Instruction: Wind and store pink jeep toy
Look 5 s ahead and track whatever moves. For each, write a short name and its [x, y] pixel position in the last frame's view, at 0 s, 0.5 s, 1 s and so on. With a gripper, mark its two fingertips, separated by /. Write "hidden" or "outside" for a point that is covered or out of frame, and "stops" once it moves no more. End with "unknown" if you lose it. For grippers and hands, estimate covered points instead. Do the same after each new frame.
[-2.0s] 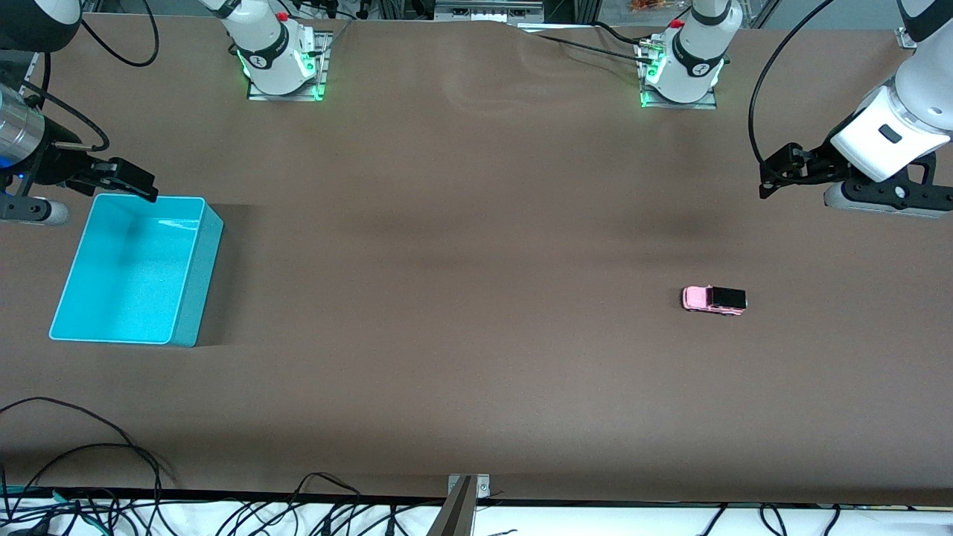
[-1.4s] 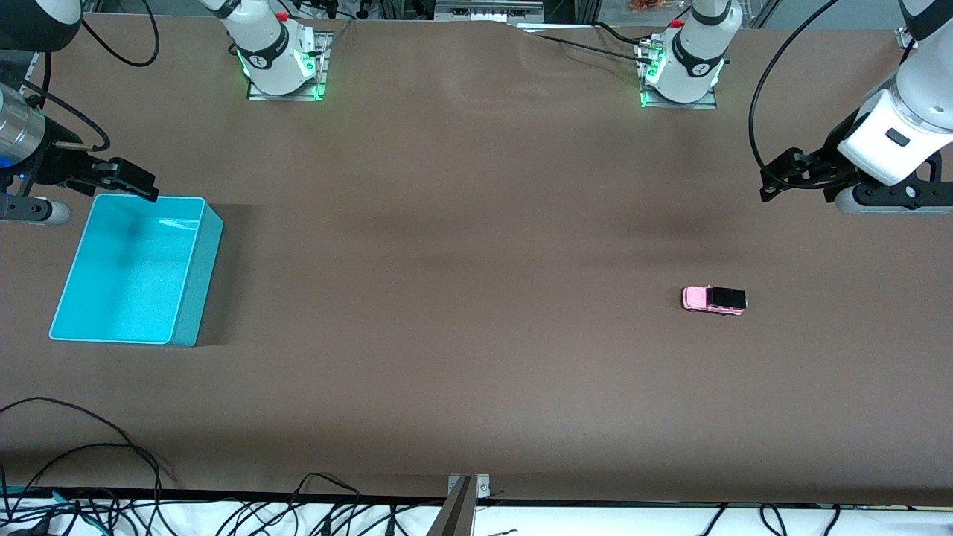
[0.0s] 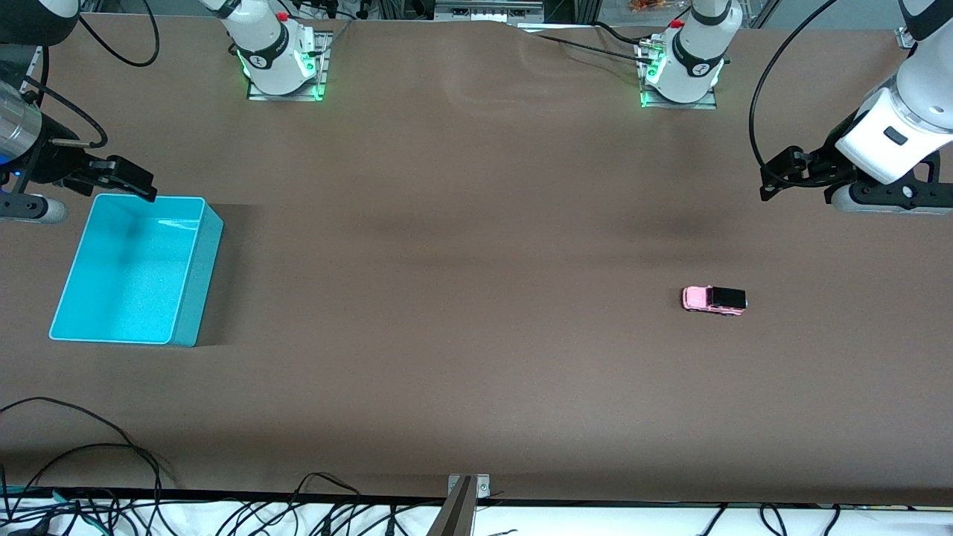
robot's left gripper: [765, 194]/[824, 197] [765, 194]/[824, 197] [765, 194]/[824, 197] [764, 192]/[823, 194] [753, 192]/[810, 195] [744, 199]/[797, 212] [756, 200]/[799, 232] [779, 239]/[804, 284] [756, 268]/[761, 312] [731, 281]/[732, 321] [722, 280]/[721, 318]

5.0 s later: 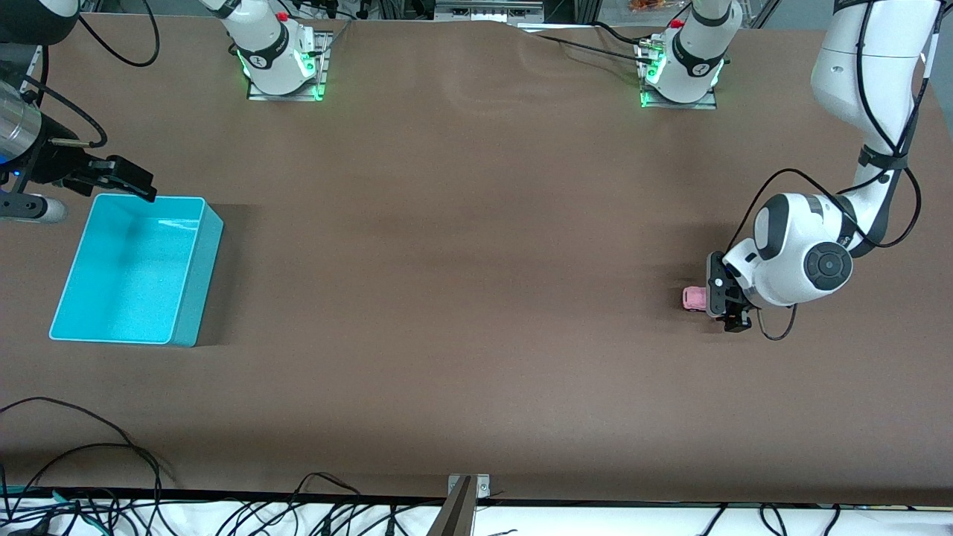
pink jeep toy: [715, 299] [715, 299] [721, 299] [745, 298] [781, 296] [816, 294] [836, 291] [848, 288] [826, 286] [756, 286] [638, 283]
robot's left gripper: [722, 280]/[721, 318] [719, 287]/[719, 310] [722, 289]/[722, 309] [756, 287]/[757, 307] [795, 285]/[797, 305] [824, 284]/[826, 305] [858, 280]/[861, 300] [859, 274]/[863, 299] [892, 259]/[900, 301] [882, 256]/[901, 299] [847, 251]/[875, 289]

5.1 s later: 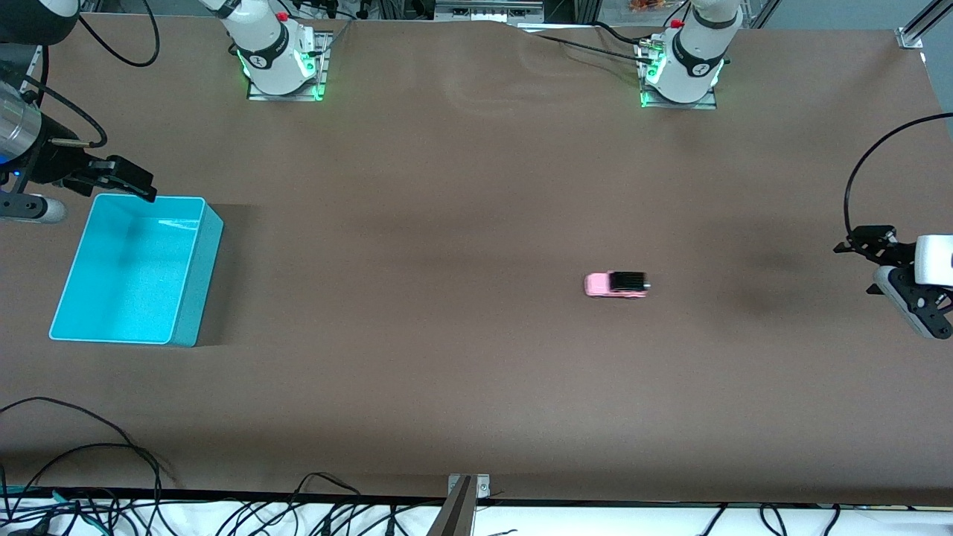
pink jeep toy: [616, 283] [461, 280] [350, 275] [240, 270] stops
robot's left gripper: [840, 248]/[870, 285] [826, 234]/[867, 272] [831, 217]/[883, 242] [857, 171]/[917, 189] [827, 169]/[885, 184] [779, 165]/[838, 179] [782, 164]/[841, 179] [780, 163]/[839, 178] [785, 163]/[845, 178] [803, 173]/[863, 185] [803, 172]/[864, 185]
robot's right gripper: [93, 191]/[150, 196] [93, 191]/[151, 196] [93, 191]/[151, 196] [93, 191]/[151, 196] [93, 191]/[151, 196] [96, 190]/[153, 196] [98, 192]/[154, 198] [103, 199]/[159, 206] [147, 232]/[196, 238] [176, 247]/[222, 247] [189, 244]/[233, 247]

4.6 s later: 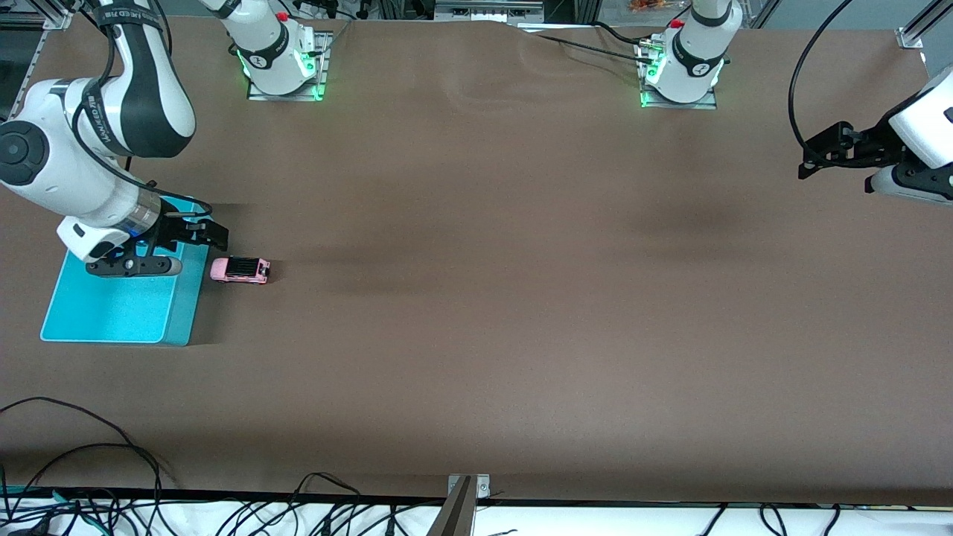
pink jeep toy: [240, 270] [240, 270] [240, 270] [240, 270] [240, 270] [239, 271] [237, 273] [233, 274] [197, 266] [145, 266] [131, 265]
robot's right gripper: [176, 247]/[222, 246] [194, 245]/[236, 251] [217, 239]/[245, 263] [228, 241]/[238, 275] [231, 247]/[237, 282] [238, 249]/[243, 284] [243, 261]/[245, 280] [233, 261]/[242, 279] [196, 243]/[215, 255] [99, 243]/[122, 251] [122, 256]/[145, 260]

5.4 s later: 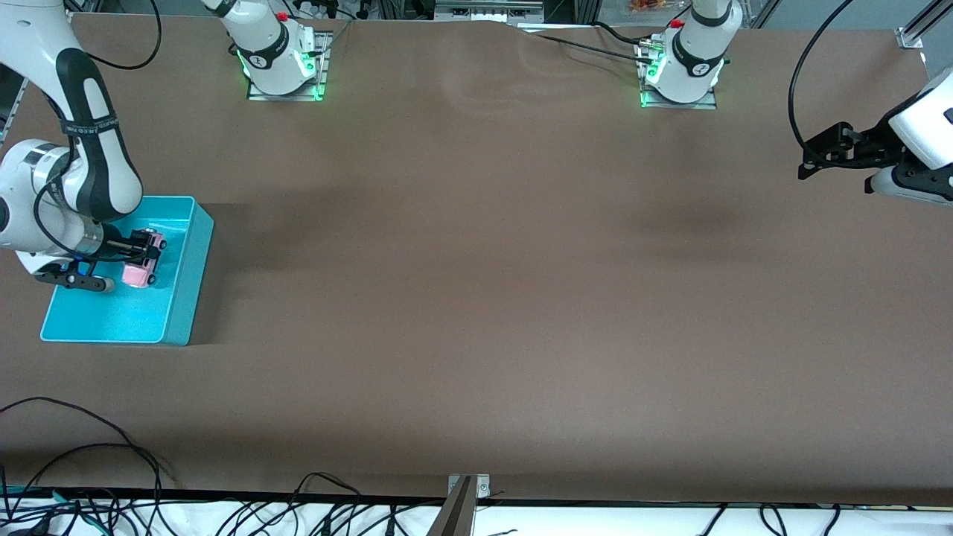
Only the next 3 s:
robot's right gripper: [132, 249]/[154, 254] [145, 238]/[173, 243] [117, 232]/[156, 241] [71, 205]/[116, 214] [29, 167]/[80, 175] [61, 190]/[116, 198] [78, 188]/[132, 194]

